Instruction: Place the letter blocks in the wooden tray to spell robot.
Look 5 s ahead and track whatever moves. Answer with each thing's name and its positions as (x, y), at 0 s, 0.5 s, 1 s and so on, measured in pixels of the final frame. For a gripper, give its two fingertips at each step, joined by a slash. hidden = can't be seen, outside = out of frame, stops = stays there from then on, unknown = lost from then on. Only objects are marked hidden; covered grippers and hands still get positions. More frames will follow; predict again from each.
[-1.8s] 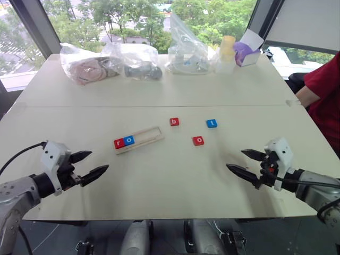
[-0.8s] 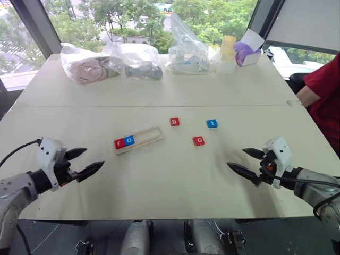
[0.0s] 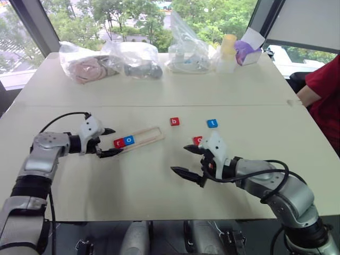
wooden tray: (139, 140) (141, 140) (158, 153) (166, 159) stops
red letter r block: (120, 143) (122, 144) (138, 153) (146, 158) stops
blue letter o block: (129, 140) (132, 141) (149, 151) (158, 157) stops
red letter b block: (174, 122) (174, 122) (174, 122) (174, 122) (174, 122) (171, 121) (185, 121) (211, 132) (216, 141) (220, 150) (216, 151)
left gripper: (116, 131)/(124, 150) (122, 136)/(128, 153) (140, 145)/(142, 164) (148, 148)/(148, 170) (132, 131)/(140, 152) (120, 116)/(135, 135) (134, 118)/(150, 138) (155, 125)/(167, 147) (149, 131)/(157, 156) (143, 138)/(147, 164) (135, 140)/(138, 167)
right gripper: (183, 147)/(170, 167) (189, 145)/(175, 164) (209, 139)/(192, 154) (214, 132)/(196, 145) (189, 121)/(175, 132) (172, 117)/(162, 124) (186, 117)/(177, 124) (214, 127)/(205, 135) (224, 131)/(215, 144) (233, 135)/(225, 153) (225, 137)/(221, 157)

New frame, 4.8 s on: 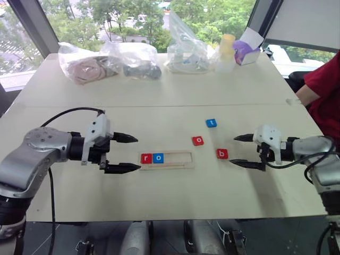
red letter b block: (222, 154) (207, 146) (192, 139) (173, 155) (169, 156) stops
red letter o block: (198, 141) (198, 141) (198, 141) hidden hidden hidden (198, 141) (198, 141) (198, 141) (200, 140) (223, 140)
left gripper: (139, 140)/(141, 167) (130, 141)/(134, 167) (122, 141)/(127, 166) (126, 145)/(131, 169) (127, 146)/(132, 171) (126, 145)/(133, 169) (127, 141)/(134, 166) (132, 138)/(140, 161) (144, 127)/(155, 149) (146, 129)/(156, 151) (155, 131)/(163, 156)
right gripper: (233, 139)/(228, 160) (213, 136)/(209, 153) (192, 133)/(190, 145) (171, 149)/(170, 160) (168, 149)/(167, 161) (167, 145)/(167, 168) (166, 150)/(166, 174) (188, 115)/(177, 133) (202, 129)/(189, 138) (202, 134)/(193, 139) (225, 135)/(213, 141)

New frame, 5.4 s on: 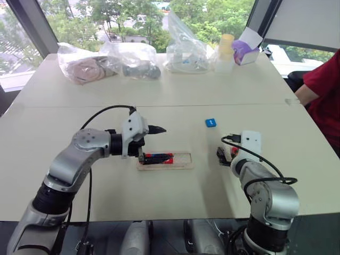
red letter o block: (236, 151) (239, 152) (240, 154) (234, 151) (190, 152) (181, 154) stops
left gripper: (167, 131)/(174, 156) (155, 144)/(156, 172) (146, 145)/(148, 173) (139, 143)/(142, 171) (134, 142)/(139, 168) (133, 142)/(139, 168) (134, 141)/(140, 166) (135, 140)/(141, 165) (137, 138)/(143, 163) (142, 131)/(149, 155) (152, 120)/(161, 143)
right gripper: (237, 142)/(218, 149) (242, 134)/(229, 151) (237, 141)/(232, 162) (231, 146)/(228, 155) (187, 146)/(185, 157) (177, 148)/(176, 160) (179, 144)/(176, 159) (183, 131)/(177, 154) (184, 141)/(177, 163) (197, 129)/(185, 146) (216, 116)/(200, 123)

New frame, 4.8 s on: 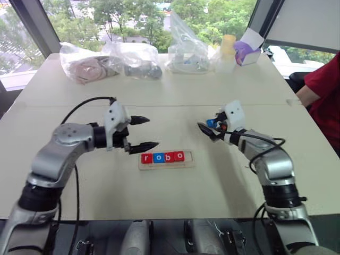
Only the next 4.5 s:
blue letter t block: (211, 123) (212, 124) (223, 139) (231, 151) (232, 152) (232, 152) (214, 152) (193, 154) (189, 155) (186, 156)
left gripper: (150, 120)/(159, 143) (156, 121)/(164, 143) (160, 126)/(167, 150) (165, 129)/(170, 154) (161, 132)/(163, 159) (156, 136)/(158, 163) (148, 137)/(150, 164) (139, 138)/(141, 164) (137, 139)/(141, 165) (135, 140)/(140, 166)
right gripper: (216, 114)/(197, 123) (214, 119)/(204, 124) (225, 135)/(215, 141) (235, 146)/(220, 152) (239, 140)/(225, 154) (234, 142)/(225, 160) (214, 144)/(209, 159) (191, 148)/(189, 160) (186, 149)/(185, 161) (183, 150)/(182, 163)

